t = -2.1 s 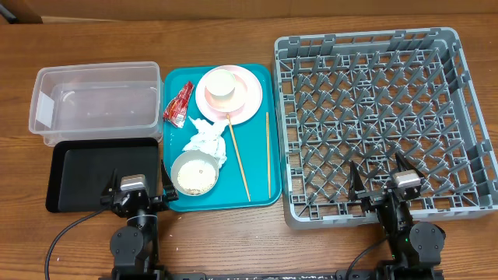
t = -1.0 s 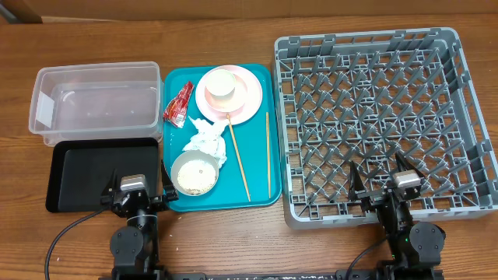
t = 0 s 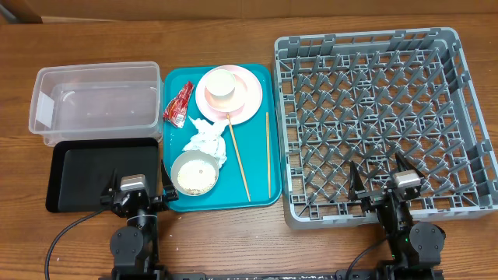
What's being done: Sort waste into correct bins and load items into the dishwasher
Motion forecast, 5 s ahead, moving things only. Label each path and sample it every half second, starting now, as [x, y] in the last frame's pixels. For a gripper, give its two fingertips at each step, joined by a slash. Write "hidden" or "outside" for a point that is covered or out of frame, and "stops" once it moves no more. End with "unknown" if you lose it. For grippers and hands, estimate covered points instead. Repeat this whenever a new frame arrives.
crumpled white napkin: [207, 141] [207, 141] [207, 141] [207, 141] [207, 141] [207, 141] [207, 141] [207, 141] [206, 142] [193, 122] [151, 99]
robot's left gripper: [118, 169]/[161, 162] [118, 169]/[161, 162] [119, 168]/[162, 161] [136, 151]/[179, 158] [149, 132]/[191, 130] [183, 136]/[200, 130] [187, 145]/[220, 144] [186, 148]/[220, 148] [204, 148]/[206, 148] [202, 117]/[202, 117] [131, 86]/[131, 86]

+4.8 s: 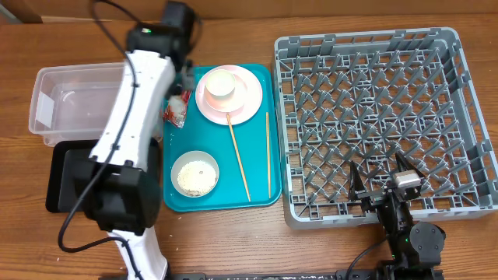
crumpled white napkin: [175, 96] [115, 102] [123, 110] [122, 108] [120, 106] stops
robot's left gripper: [166, 89]/[166, 89] [101, 96]/[101, 96] [85, 109]/[118, 94] [139, 85]/[164, 83] [181, 81]/[194, 87] [180, 89]/[193, 96] [176, 100]/[187, 107] [174, 94]/[188, 103] [174, 94]/[188, 103] [176, 100]/[186, 106] [182, 103]/[188, 106]

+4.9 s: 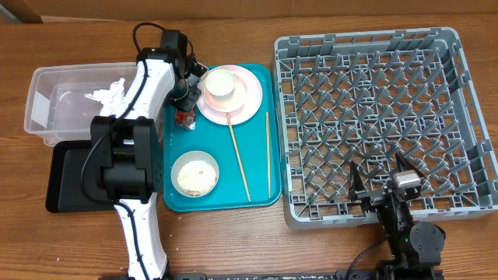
red foil wrapper: [185, 110] [190, 112] [184, 104] [152, 90] [116, 103] [103, 122] [103, 128] hidden [103, 128] stops
robot's left gripper: [181, 102]/[188, 106] [185, 107]/[187, 108] [178, 102]/[178, 102] [146, 71]/[146, 71] [94, 101]/[94, 101] [88, 120]/[110, 111] [109, 110]/[142, 91] [196, 123]/[196, 123] [230, 165]/[230, 165] [233, 174]/[233, 174] [235, 175]/[235, 175]

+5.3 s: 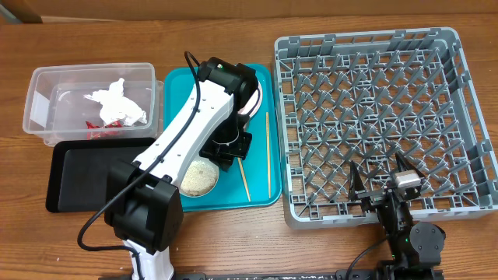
robot's left gripper: [227, 171]/[227, 171] [219, 166]/[224, 167] [219, 175]/[223, 176] [217, 176]/[222, 177] [218, 177]/[218, 177] [208, 168]/[208, 168] [195, 164]/[205, 165] [192, 169]/[207, 170] [194, 170]/[209, 170] [202, 179]/[213, 178] [206, 181]/[210, 181]

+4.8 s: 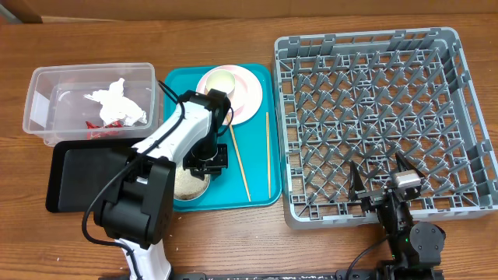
grey bowl: [187, 177] [184, 178] [194, 164] [153, 157] [127, 152] [112, 146] [97, 140] [96, 138] [99, 140] [103, 143] [125, 151]
leftover white rice: [188, 180] [186, 181] [196, 169] [154, 161] [123, 163] [114, 170] [105, 178] stops
robot's left gripper: [204, 180]/[212, 179] [208, 181]/[208, 181] [218, 166]/[218, 166] [174, 148]/[174, 148] [137, 142]/[137, 142] [108, 146]/[108, 146] [100, 137]/[100, 137] [101, 137]/[101, 137] [101, 135]/[101, 135] [104, 139]/[104, 139] [126, 148]/[126, 148]

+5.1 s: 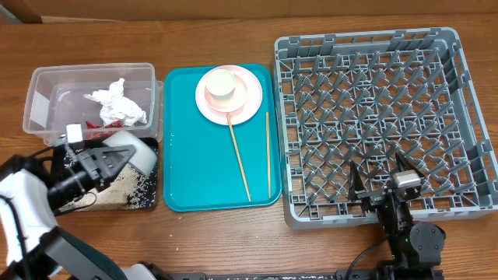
grey bowl: [131, 152] [169, 150] [185, 152] [196, 156] stops
robot's left gripper: [135, 148]/[135, 148] [181, 143]/[181, 143] [218, 159]/[218, 159] [208, 163]/[218, 163] [200, 135]/[222, 134] [173, 115]/[214, 109] stops
robot's right gripper: [352, 163]/[395, 154] [352, 163]/[395, 154] [352, 163]/[395, 154] [352, 163]/[395, 154] [352, 163]/[395, 154] [352, 163]/[395, 154] [352, 163]/[395, 154] [353, 162]/[396, 152] [361, 167]/[405, 147] [362, 166]/[389, 148] [361, 172]/[391, 158]

